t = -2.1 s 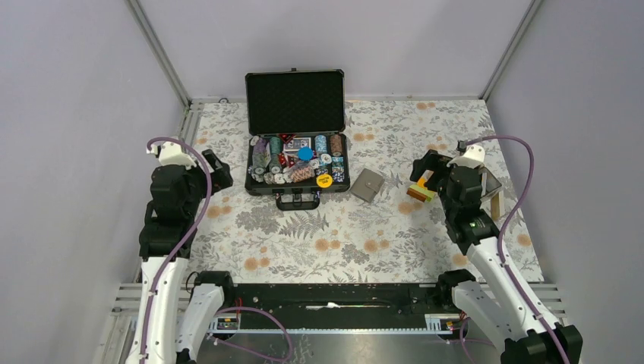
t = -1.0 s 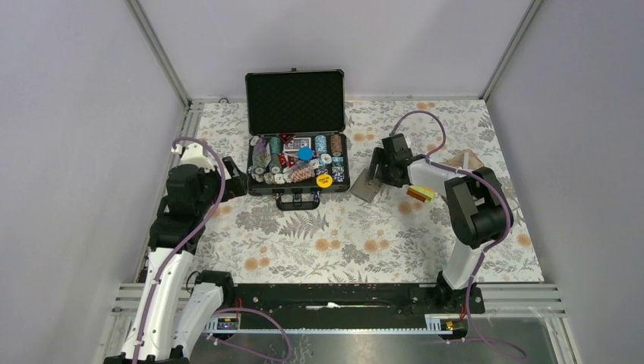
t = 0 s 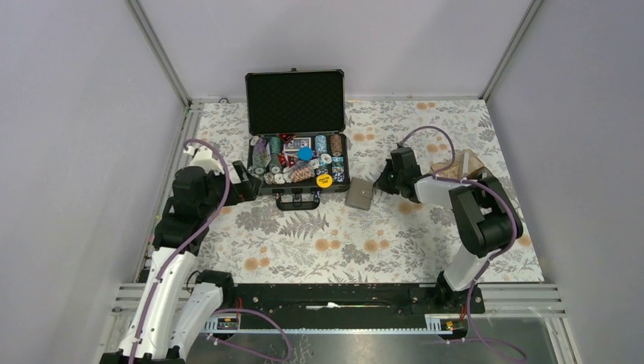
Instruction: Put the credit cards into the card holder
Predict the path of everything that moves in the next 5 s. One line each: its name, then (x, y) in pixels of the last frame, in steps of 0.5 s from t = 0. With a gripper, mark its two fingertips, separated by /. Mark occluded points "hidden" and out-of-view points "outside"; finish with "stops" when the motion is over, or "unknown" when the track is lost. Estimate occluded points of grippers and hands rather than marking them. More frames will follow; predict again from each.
grey card holder with blue sleeves: (360, 194) (356, 198) (352, 201) (349, 203) (346, 207) (337, 228) (341, 247) (341, 244) (344, 244) (346, 243) (349, 239)
robot's left gripper: (233, 184)/(260, 180) (290, 212)/(310, 208) (309, 210)/(328, 205) (305, 210)/(325, 205) (300, 213)/(321, 210) (298, 218)/(319, 217) (313, 237)/(329, 236) (318, 242)/(335, 245) (316, 235)/(336, 243) (327, 233)/(345, 240) (337, 235)/(337, 235)
robot's right gripper: (375, 184)/(375, 184) (372, 210)/(372, 210) (371, 205)/(381, 204) (353, 203)/(365, 198) (350, 202)/(356, 200) (342, 227)/(343, 226) (347, 248)/(348, 247) (346, 236)/(347, 236) (349, 227)/(350, 226) (350, 226)/(351, 226) (363, 223)/(365, 222)

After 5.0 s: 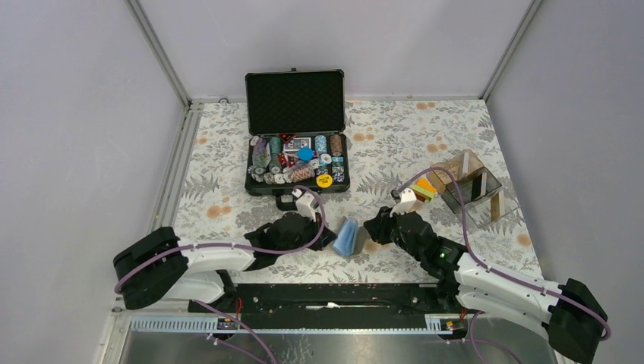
grey card holder with blue sleeves: (349, 238) (344, 240) (340, 239) (338, 241) (338, 242) (337, 243) (339, 244) (337, 244) (335, 242) (331, 237) (327, 237)
robot's left gripper: (335, 234)/(336, 234) (326, 235)/(326, 235) (319, 235)/(319, 235) (317, 236)/(317, 236) (317, 236)/(317, 236) (316, 238)/(316, 238) (308, 237)/(317, 237) (301, 236)/(322, 240) (303, 241)/(316, 242) (310, 239)/(311, 239) (294, 243)/(308, 241)
robot's right gripper: (364, 223)/(369, 222) (364, 219)/(376, 218) (353, 229)/(360, 229) (352, 238)/(359, 238) (348, 237)/(356, 238) (335, 234)/(341, 234) (326, 233)/(334, 233) (317, 228)/(329, 229) (316, 227)/(329, 228) (328, 209)/(350, 207) (378, 187)/(404, 191)

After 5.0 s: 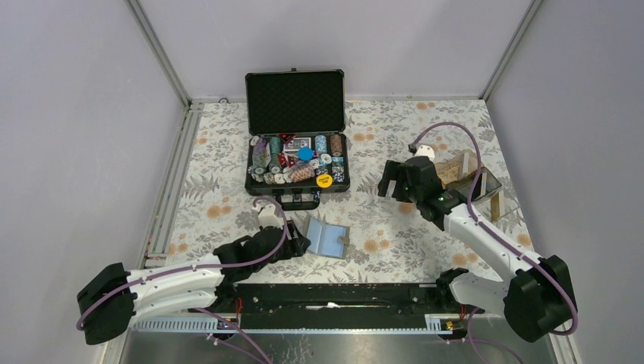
robot's left gripper: (293, 242)/(308, 240) (295, 233)/(315, 232) (301, 233)/(312, 233) (307, 231)/(308, 231) stops
robot's right gripper: (380, 185)/(406, 189) (385, 183)/(409, 188) (380, 191)/(402, 194) (415, 163)/(439, 172) (454, 149)/(472, 159) (456, 160)/(473, 168) (454, 160)/(469, 168) (453, 160)/(468, 167) (454, 160)/(468, 167) (457, 157)/(469, 164) (461, 160)/(474, 166)

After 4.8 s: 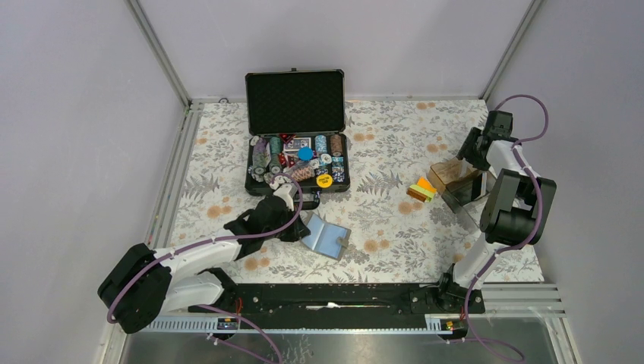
silver-white credit card: (466, 163) (466, 163) (466, 163) (466, 163) (466, 163) (466, 163) (466, 163) (466, 163) (461, 161) (421, 149) (330, 206)
robot's right gripper: (460, 159)/(474, 165) (458, 163)/(469, 168) (461, 165)/(473, 168) (464, 165)/(474, 168) (465, 165)/(473, 167) (467, 164)/(473, 165) (468, 163)/(470, 164) (470, 160)/(470, 160) (472, 150)/(472, 150) (422, 148)/(422, 148) (336, 204)/(336, 204)

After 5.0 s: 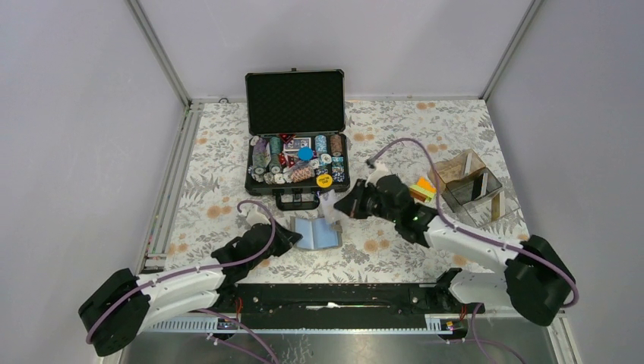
silver-white credit card: (329, 206) (320, 226) (318, 232) (316, 233) (315, 233) (314, 234) (311, 234) (309, 235) (307, 236) stops
robot's right gripper: (335, 204)/(335, 204) (324, 227)/(324, 227) (324, 232)/(324, 232) (321, 233)/(321, 233) (320, 233)/(320, 233) (320, 232)/(320, 232) (317, 233)/(317, 233) (314, 234)/(317, 234) (314, 235)/(320, 235) (308, 236)/(314, 236) (305, 237)/(314, 236)

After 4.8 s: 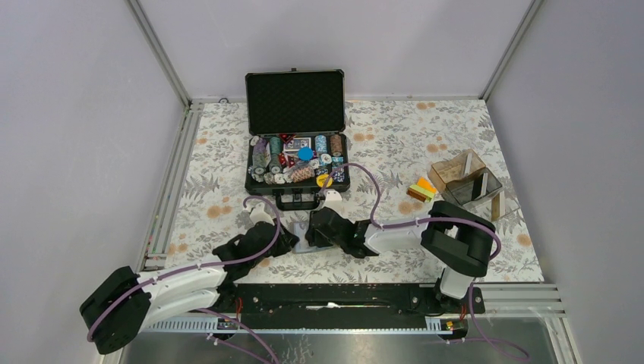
robot's left gripper: (293, 239)/(297, 237) (294, 239)/(300, 237) (292, 238)/(301, 236) (282, 235)/(302, 230) (280, 213)/(304, 208) (272, 187)/(297, 183) (281, 212)/(304, 210) (285, 223)/(309, 222) (288, 226)/(311, 226) stops
robot's right gripper: (306, 236)/(314, 235) (304, 238)/(312, 237) (304, 239)/(316, 237) (309, 227)/(329, 221) (362, 182)/(387, 181) (434, 159)/(458, 167) (453, 157)/(474, 164) (459, 161)/(476, 166) (463, 166)/(474, 168) (467, 165)/(477, 167) (468, 165)/(476, 166)

